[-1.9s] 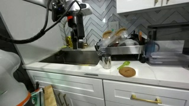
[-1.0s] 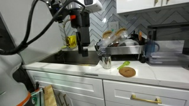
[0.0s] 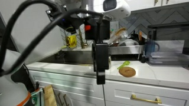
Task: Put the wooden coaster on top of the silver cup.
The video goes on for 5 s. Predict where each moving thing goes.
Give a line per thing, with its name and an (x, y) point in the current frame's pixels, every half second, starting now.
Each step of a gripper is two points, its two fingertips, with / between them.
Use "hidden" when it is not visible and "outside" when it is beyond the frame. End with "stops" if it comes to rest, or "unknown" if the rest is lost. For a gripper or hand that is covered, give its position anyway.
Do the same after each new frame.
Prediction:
round wooden coaster: (127, 72) (127, 72) (127, 72) (127, 72) (127, 72) (127, 72) (127, 72) (128, 72) (130, 75) (131, 76) hidden
gripper: (101, 83)/(96, 72) (132, 85)/(120, 74) (132, 74)/(122, 65) (132, 76)/(123, 67) (132, 75)/(123, 67) (130, 79)/(122, 69) (132, 81)/(126, 69) (130, 81)/(127, 72) (131, 81)/(130, 77) (136, 75)/(136, 75) (135, 78)/(133, 73)

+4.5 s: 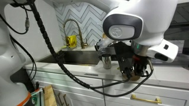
round wooden coaster: (131, 76) hidden hidden hidden hidden hidden hidden (110, 52) (109, 51) (107, 50) (107, 52)
gripper: (136, 75)/(136, 74) (136, 79)/(133, 73) (137, 85)/(130, 70) (136, 86)/(132, 76) (135, 76)/(134, 73) (131, 67)/(130, 65) (121, 56)/(120, 54) (116, 51)/(115, 49) (115, 50)/(114, 49) (111, 51)/(111, 50) (111, 53)/(111, 52)

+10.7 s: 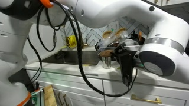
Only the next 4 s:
gripper: (111, 55)/(111, 54) (111, 55)/(111, 54) (111, 55)/(111, 54) (111, 56)/(111, 54) (111, 56)/(111, 54) (113, 60)/(112, 51) (116, 61)/(113, 49) (115, 53)/(108, 39) (113, 44)/(103, 33)

